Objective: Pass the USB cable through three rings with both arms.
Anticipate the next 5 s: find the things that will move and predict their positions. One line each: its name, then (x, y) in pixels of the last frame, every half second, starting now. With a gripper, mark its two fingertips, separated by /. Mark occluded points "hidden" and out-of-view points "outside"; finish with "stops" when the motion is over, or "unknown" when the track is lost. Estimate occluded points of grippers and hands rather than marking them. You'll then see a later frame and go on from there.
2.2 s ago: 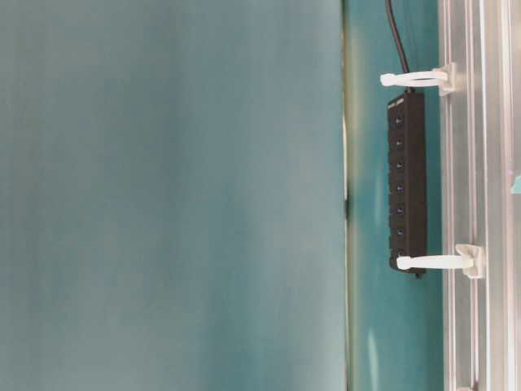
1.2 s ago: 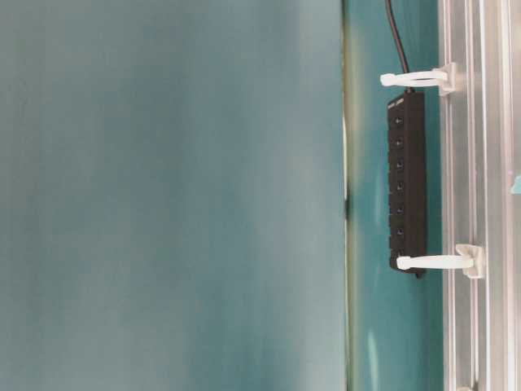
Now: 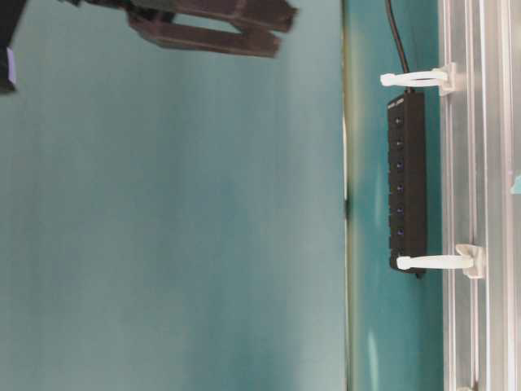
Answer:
right gripper: (294, 18)/(277, 47) (397, 32)/(364, 60) (440, 46)/(414, 66) (470, 54)/(433, 72) (518, 41)/(452, 73) outside outside outside outside outside outside

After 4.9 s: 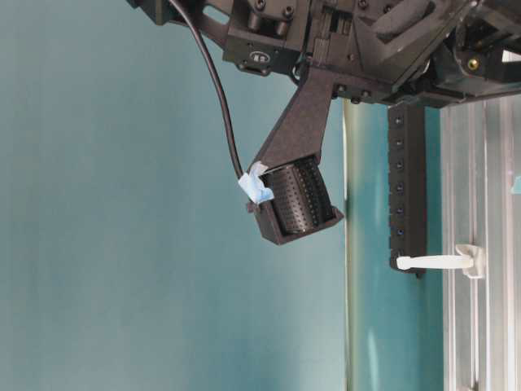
black USB cable: hidden hidden (423, 90) (317, 38) (347, 6) (393, 17) (411, 44) (413, 55) (412, 74) (414, 77) (416, 78)
right gripper: outside outside (435, 44)/(425, 55) (317, 0)/(309, 1) outside outside (418, 7)/(410, 15) (422, 18)/(413, 27) (425, 46)/(417, 54) (428, 49)/(420, 57) (431, 51)/(423, 59)

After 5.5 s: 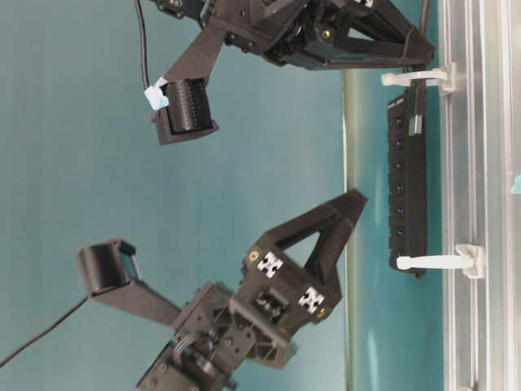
black USB cable: (418, 80) (419, 80) (419, 80) (420, 80) (419, 80) (418, 80) (417, 81) (412, 88) (403, 100) (389, 104) (386, 105)
right gripper: (434, 54)/(426, 61) (434, 56)/(426, 63) (435, 58)/(427, 65) (435, 60)/(427, 66) (435, 61)/(426, 67) (434, 61)/(426, 67) (435, 60)/(422, 67) (439, 54)/(399, 67) (413, 74)/(366, 86) (393, 111)/(348, 117) (408, 138)/(367, 142)
left gripper: (363, 195)/(353, 193) (389, 168)/(373, 168) (415, 140)/(393, 144) (437, 116)/(410, 123) (438, 113)/(414, 120) (428, 114)/(417, 116) (426, 118)/(415, 120) (417, 141)/(407, 141) (398, 162)/(388, 161) (369, 170)/(359, 168) (364, 170)/(355, 168)

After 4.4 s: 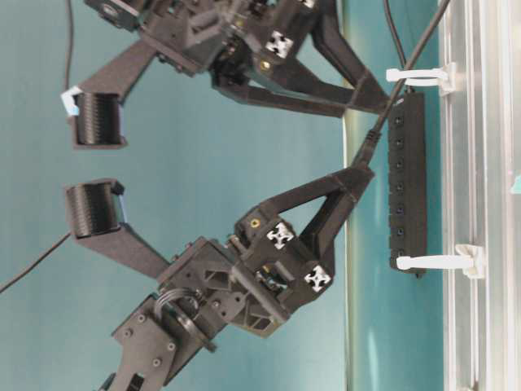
black USB cable: (390, 104) (387, 104) (385, 108) (388, 109) (394, 114) (406, 120) (428, 133) (443, 147) (444, 157) (447, 167) (448, 170)
right gripper: (389, 106)/(344, 112) (409, 137)/(366, 142) (400, 141)/(372, 142) (404, 144)/(378, 145) (413, 148)/(390, 150) (426, 154)/(403, 160) (456, 172)/(434, 176) (477, 189)/(456, 191) (478, 208)/(458, 209) (482, 228)/(461, 228) (481, 235)/(461, 235)
left gripper: (370, 170)/(361, 169) (364, 169)/(354, 167) (367, 175)/(357, 172) (372, 192)/(356, 190) (379, 218)/(352, 220) outside outside outside outside outside (366, 374)/(341, 357)

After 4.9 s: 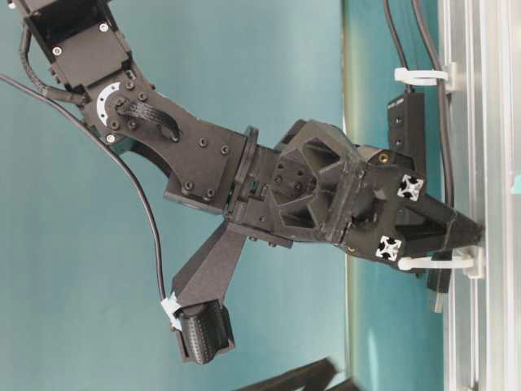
black USB cable: (448, 169) (448, 170) (448, 170) (451, 168) (453, 170) (453, 171) (453, 171) (450, 175) (442, 187) (436, 200) (440, 204)
right gripper: (481, 235)/(461, 235) (481, 238)/(460, 238) (479, 246)/(459, 244) (482, 246)/(461, 244) (482, 249)/(461, 246) (480, 252)/(460, 248) (479, 253)/(460, 248) (466, 254)/(443, 250) (430, 259)/(401, 254) (391, 278)/(356, 271) (394, 315)/(364, 293)
left gripper: (355, 381)/(331, 363) (408, 347)/(375, 332) (438, 321)/(400, 309) (439, 315)/(401, 303) (451, 311)/(413, 301) (455, 295)/(424, 289) (452, 281)/(429, 278) (446, 293)/(424, 289) (428, 323)/(410, 316) (404, 352)/(389, 341) (390, 358)/(375, 346)

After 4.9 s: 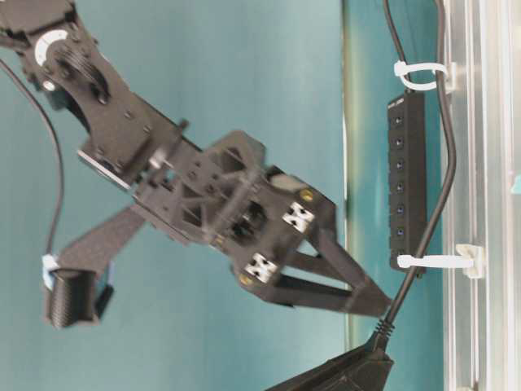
black USB cable: (440, 204) (440, 204) (440, 204) (440, 204) (443, 207) (454, 207) (458, 200) (463, 192) (461, 188) (458, 187) (457, 187)
right gripper: (389, 308)/(360, 285) (411, 343)/(379, 322) (410, 336)/(381, 322) (414, 328)/(388, 319) (436, 317)/(415, 313) (456, 330)/(436, 326) (463, 350)/(443, 347) (469, 371)/(450, 367) (465, 386)/(446, 384) (459, 389)/(441, 389) (457, 389)/(439, 389)
left gripper: (390, 358)/(375, 346) (389, 358)/(375, 347) (389, 360)/(374, 347) (380, 367)/(366, 354) (346, 389)/(334, 380) outside outside outside outside outside outside

